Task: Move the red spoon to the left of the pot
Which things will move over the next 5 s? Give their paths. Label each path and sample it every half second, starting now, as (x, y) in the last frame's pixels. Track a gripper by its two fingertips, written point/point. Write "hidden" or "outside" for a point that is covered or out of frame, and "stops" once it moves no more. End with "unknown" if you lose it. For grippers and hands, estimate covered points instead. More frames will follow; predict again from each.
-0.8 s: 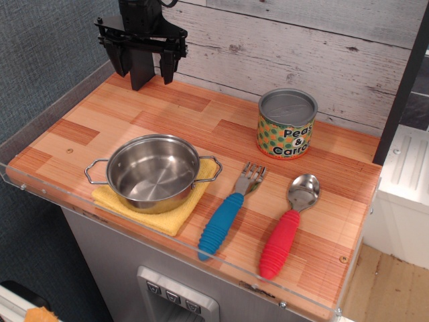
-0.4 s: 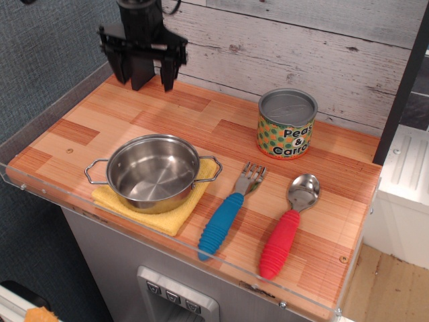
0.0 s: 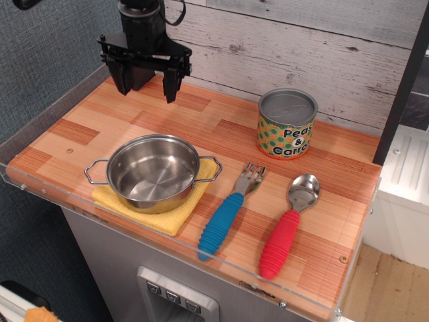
red-handled spoon: (288, 226) (288, 226) (288, 226) (288, 226) (288, 226) (288, 226) (289, 226) (293, 227) (272, 210) (229, 169) (179, 144)
black robot gripper: (125, 95)/(170, 103) (140, 103)/(189, 115) (179, 133)/(228, 151) (217, 163)/(268, 188) (246, 193)/(297, 220) (268, 218)/(318, 247) (271, 224)/(315, 250) (280, 226)/(307, 242) (262, 208)/(286, 220) (222, 165)/(244, 176) (172, 140)/(193, 151)

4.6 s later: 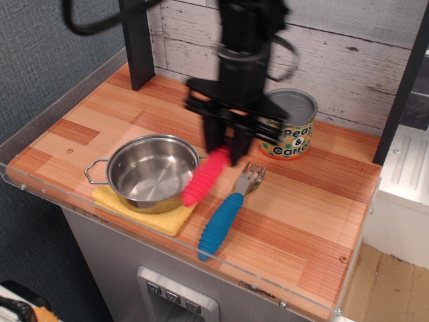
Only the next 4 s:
red-handled spoon: (219, 158) (169, 140) (119, 122) (91, 117) (88, 126) (88, 135) (89, 142) (91, 147) (92, 149)
black robot gripper: (212, 154)/(234, 165) (162, 137)/(183, 147) (112, 120)/(132, 130) (84, 116)/(104, 126) (82, 124)/(101, 134) (83, 133)/(102, 143) (80, 138)/(103, 149) (74, 137)/(105, 150) (70, 136)/(106, 151)

